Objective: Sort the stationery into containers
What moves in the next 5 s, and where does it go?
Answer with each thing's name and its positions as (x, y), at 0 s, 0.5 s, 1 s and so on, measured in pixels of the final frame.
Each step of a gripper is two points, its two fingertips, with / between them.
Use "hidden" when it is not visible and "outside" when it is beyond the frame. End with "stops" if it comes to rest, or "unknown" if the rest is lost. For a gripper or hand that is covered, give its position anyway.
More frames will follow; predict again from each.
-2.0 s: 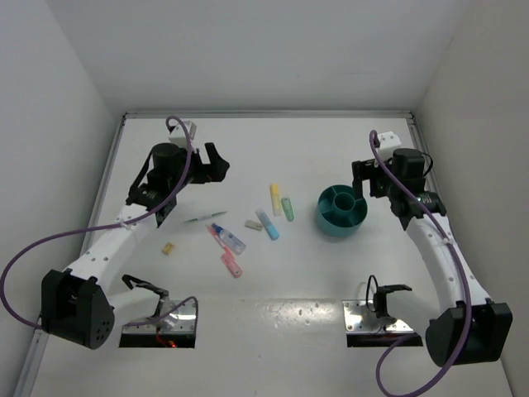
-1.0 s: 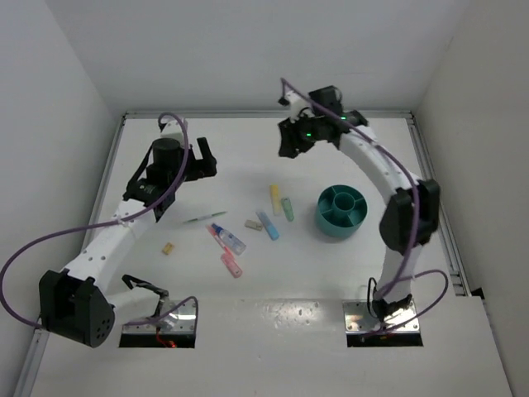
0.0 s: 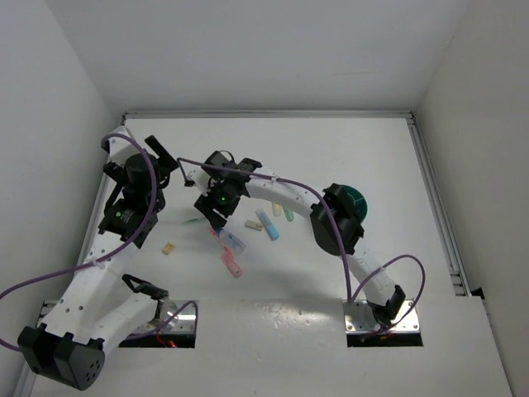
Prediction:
blue highlighter: (267, 224) (267, 224) (267, 224) (267, 224) (268, 224) (272, 217) (274, 204) hidden hidden hidden hidden
robot's left gripper: (136, 166)/(163, 150) (139, 166)/(167, 150) (140, 166)/(168, 150) (142, 166)/(169, 150) (142, 165)/(170, 151) (142, 165)/(170, 151) (155, 163)/(182, 152) (165, 163)/(192, 154) (176, 166)/(202, 159) (178, 166)/(204, 160) (219, 173)/(231, 173)
robot's right gripper: (216, 226)/(224, 213) (249, 212)/(256, 203) (261, 202)/(267, 196) (256, 207)/(266, 200) (258, 215)/(267, 208) (264, 213)/(266, 212) (284, 156)/(288, 153) (336, 157)/(342, 156) (332, 177)/(337, 175) (335, 188)/(340, 186) (331, 188)/(346, 180)

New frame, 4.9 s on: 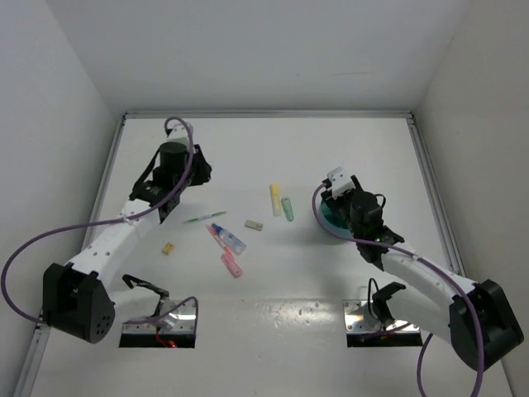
yellow highlighter: (275, 199) (275, 199) (275, 199) (277, 200) (274, 200) (283, 185) (318, 180) (341, 183) (352, 187) (353, 191) (353, 193)
robot's left gripper: (204, 168)/(211, 167) (258, 173)/(264, 174) (265, 189)/(281, 191) (266, 192)/(280, 193) (270, 193)/(278, 193) (286, 172)/(292, 173) (324, 168)/(329, 170) (352, 168)/(356, 170) (358, 176)/(360, 179) (357, 183)/(359, 186) (357, 184)/(360, 188)
robot's right gripper: (331, 191)/(346, 183) (329, 164)/(353, 154) (343, 156)/(355, 153) (348, 156)/(361, 153) (350, 156)/(363, 153) (356, 157)/(369, 155) (375, 154)/(378, 153) (387, 151)/(390, 151) stops

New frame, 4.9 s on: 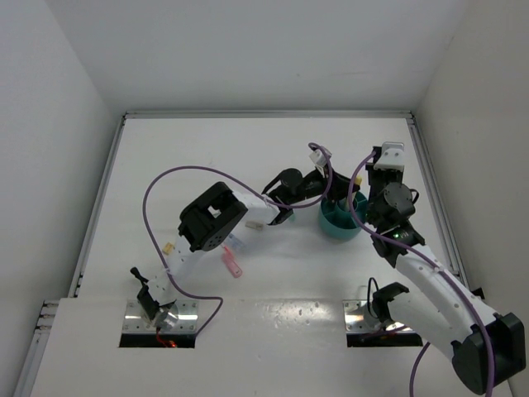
green translucent correction tape: (288, 208) (288, 208) (288, 208) (288, 208) (288, 208) (288, 208) (288, 208) (297, 187) (318, 184) hidden hidden
robot's left gripper: (357, 184)/(360, 187) (355, 184)/(360, 190) (354, 152)/(360, 160) (227, 141)/(255, 138) (159, 177)/(182, 168) (159, 178)/(185, 168) (160, 178)/(186, 168) (163, 178)/(190, 169) stops
robot's right gripper: (388, 153)/(391, 153) (388, 153)/(391, 153) (383, 153)/(393, 154) (294, 157)/(297, 154) (278, 192)/(288, 185) (283, 207)/(293, 201) (284, 207)/(289, 203) (287, 180)/(292, 176) (314, 175)/(319, 172) (321, 185)/(326, 181) (313, 185)/(318, 182)

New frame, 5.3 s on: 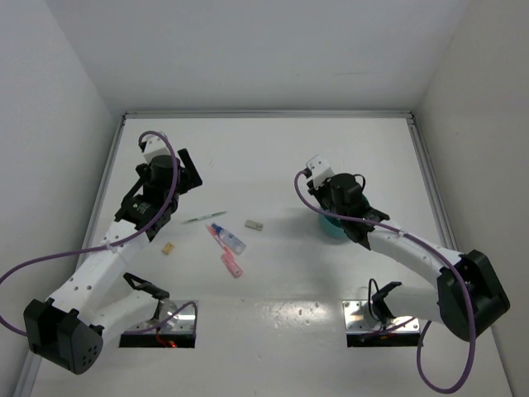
robot's left gripper: (166, 179)/(193, 170) (167, 179)/(193, 170) (167, 179)/(193, 170) (182, 175)/(183, 175) (164, 192)/(169, 190) (185, 208)/(191, 206) (159, 195)/(187, 184) (154, 197)/(182, 185) stops
robot's right gripper: (316, 187)/(321, 183) (321, 190)/(325, 186) (317, 197)/(327, 187) (294, 184)/(295, 182) (258, 215)/(259, 214) (258, 223)/(261, 215) (241, 275)/(244, 256) (232, 273)/(233, 268) (234, 275)/(238, 264) (232, 274)/(236, 262) (234, 264)/(235, 259)

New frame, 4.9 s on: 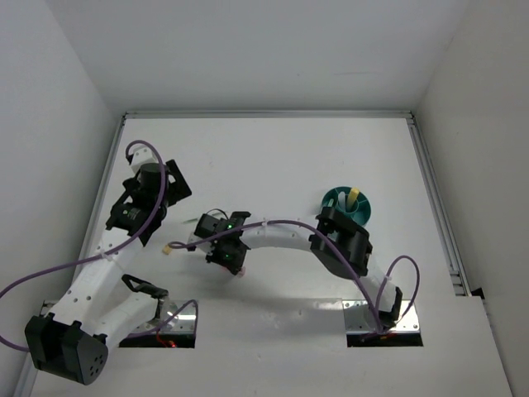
pink translucent correction tape: (235, 266) hidden (314, 185) (330, 179) (341, 180) (335, 185) (338, 190) (335, 191) (335, 194) hidden (330, 208)
robot's left gripper: (154, 195)/(182, 184) (156, 194)/(183, 183) (159, 194)/(186, 183) (161, 193)/(188, 183) (162, 193)/(189, 183) (162, 193)/(189, 183) (161, 193)/(188, 183) (161, 193)/(188, 183) (161, 193)/(188, 183) (161, 193)/(188, 183) (188, 195)/(192, 194)
robot's right gripper: (235, 268)/(236, 265) (265, 207)/(267, 201) (306, 186)/(308, 181) (328, 182)/(326, 176) (340, 181)/(337, 176) (338, 188)/(334, 184) (340, 191)/(335, 187) (337, 191)/(332, 187) (339, 193)/(329, 185) (329, 187)/(325, 183) (268, 151)/(278, 120)

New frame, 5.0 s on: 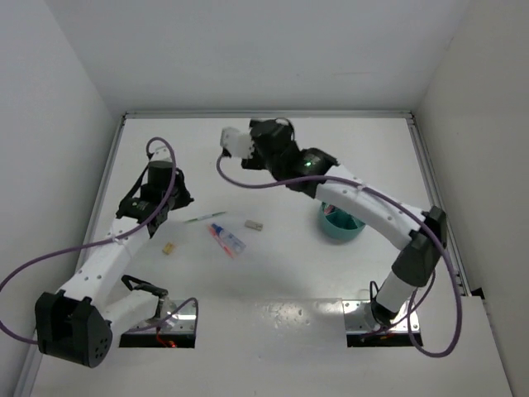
clear bottle with blue cap: (229, 239) (229, 239) (229, 239) (229, 239) (232, 237) (237, 232) hidden hidden hidden (358, 176) (355, 175)
robot's left gripper: (187, 194)/(188, 193) (177, 197)/(177, 197) (127, 207)/(150, 185) (130, 205)/(145, 190) (130, 204)/(145, 190) (146, 195)/(155, 188) (202, 195)/(211, 194) (205, 189)/(214, 189) stops
robot's right gripper: (273, 149)/(278, 126) (246, 203)/(252, 190) (219, 229)/(227, 211) (220, 243)/(227, 228) (225, 238)/(231, 227) (232, 226)/(236, 218) (319, 133)/(329, 129) (380, 150)/(391, 150) (369, 160)/(379, 159) (354, 167)/(364, 166) (347, 174)/(355, 172)

